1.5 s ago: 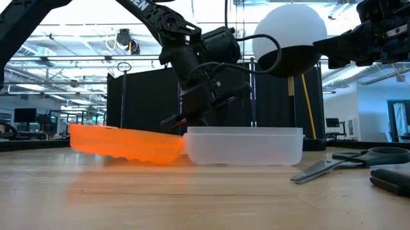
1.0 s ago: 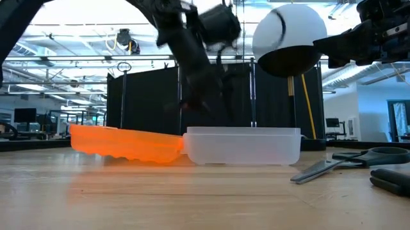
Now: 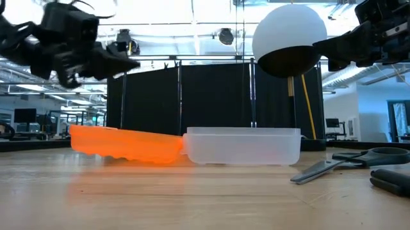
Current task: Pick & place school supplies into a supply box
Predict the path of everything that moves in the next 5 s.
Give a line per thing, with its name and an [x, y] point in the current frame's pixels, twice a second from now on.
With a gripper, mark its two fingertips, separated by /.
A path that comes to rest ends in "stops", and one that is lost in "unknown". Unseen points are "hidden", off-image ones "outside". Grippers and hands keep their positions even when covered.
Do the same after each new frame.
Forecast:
robot's left gripper: [140, 65]/[140, 65] [129, 71]/[129, 71] [136, 68]/[135, 67] [116, 31]/[116, 31] [98, 32]/[98, 32] [98, 31]/[96, 30] [96, 35]/[96, 34] [95, 34]/[92, 33] [94, 23]/[91, 21] [94, 27]/[92, 25] [95, 34]/[92, 33]
robot's right gripper: [315, 52]/[315, 52] [315, 53]/[315, 53] [314, 48]/[314, 48] [315, 36]/[315, 36] [319, 44]/[319, 44] [285, 2]/[285, 2] outside outside [345, 84]/outside outside outside

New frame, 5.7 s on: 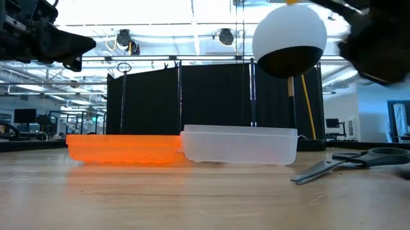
black stapler: [408, 174] [266, 72] [233, 105] hidden hidden hidden hidden hidden hidden hidden hidden
robot's left gripper: [95, 42]/[92, 40] [94, 46]/[92, 44] [94, 47]/[92, 45] [94, 47]/[91, 45] [94, 47]/[91, 45] [94, 47]/[91, 45] [97, 37]/[95, 36] [98, 25]/[96, 24] [106, 56]/[106, 54] [143, 61]/[144, 59] [206, 49]/[206, 48]
robot's right gripper: outside [257, 76]/[259, 77] [231, 114]/[233, 114] [230, 149]/[232, 149] [232, 156]/[242, 159] [223, 122]/[233, 127] [232, 38]/[232, 38] [271, 18]/[271, 18] [295, 59]/[295, 59] [318, 36]/[318, 36] [333, 30]/[333, 30]

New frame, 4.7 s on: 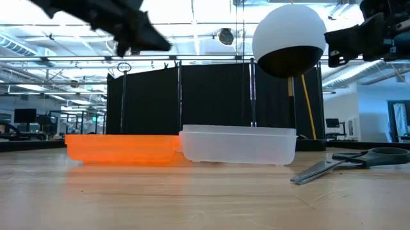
robot's left gripper: [170, 47]/[171, 46] [249, 46]/[250, 45] [318, 80]/[334, 73] [328, 118]/[356, 110] outside [139, 26]/[139, 26] [106, 42]/[106, 42] [106, 55]/[105, 55] [107, 56]/[106, 55] [108, 58]/[107, 57] [109, 60]/[108, 59]
robot's right gripper: [327, 37]/[327, 37] [334, 26]/[334, 26] [334, 21]/[334, 21] [334, 22]/[334, 22] [332, 39]/[332, 39] [328, 50]/[328, 50] [318, 53]/[318, 53] [304, 68]/[304, 68] [351, 106]/[349, 106] [395, 112]/[359, 112] [381, 144]/[348, 139]

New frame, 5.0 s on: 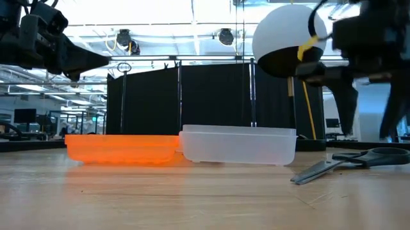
black-handled scissors: [352, 164] [355, 163] [359, 163] [363, 163] [320, 94] [278, 72] [252, 106] hidden hidden hidden hidden
robot's left gripper: [109, 60]/[108, 59] [109, 62]/[108, 61] [109, 62]/[108, 61] [109, 62]/[108, 61] [109, 63]/[107, 61] [109, 63]/[107, 62] [108, 67]/[107, 67] [107, 72]/[106, 72] [107, 73]/[106, 72] [107, 72]/[106, 71] [108, 66]/[107, 64]
robot's right gripper: [381, 144]/[348, 139] [378, 157]/[345, 150] [404, 211]/[376, 203] [384, 178]/[374, 175] [363, 112]/[360, 111] [273, 68]/[271, 67] [242, 110]/[240, 109] [245, 139]/[243, 139] [245, 141]/[239, 139] [235, 120]/[227, 116] [243, 13]/[243, 13]

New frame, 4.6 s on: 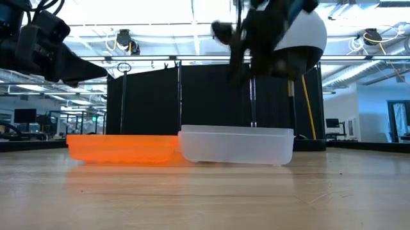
robot's left gripper: [107, 72]/[106, 71] [109, 62]/[108, 61] [109, 61]/[108, 60] [98, 35]/[98, 35] [105, 39]/[105, 39] [113, 45]/[113, 45] [101, 32]/[101, 32] [95, 55]/[95, 55] [96, 64]/[96, 64] [100, 62]/[98, 61] [100, 62]/[98, 60]
robot's right gripper: [232, 100]/[225, 96] [250, 11]/[250, 11] [288, 26]/[288, 26] [312, 33]/[312, 33] [327, 26]/[327, 26] [334, 28]/[334, 28] [331, 49]/[331, 49] [330, 63]/[330, 63] stops

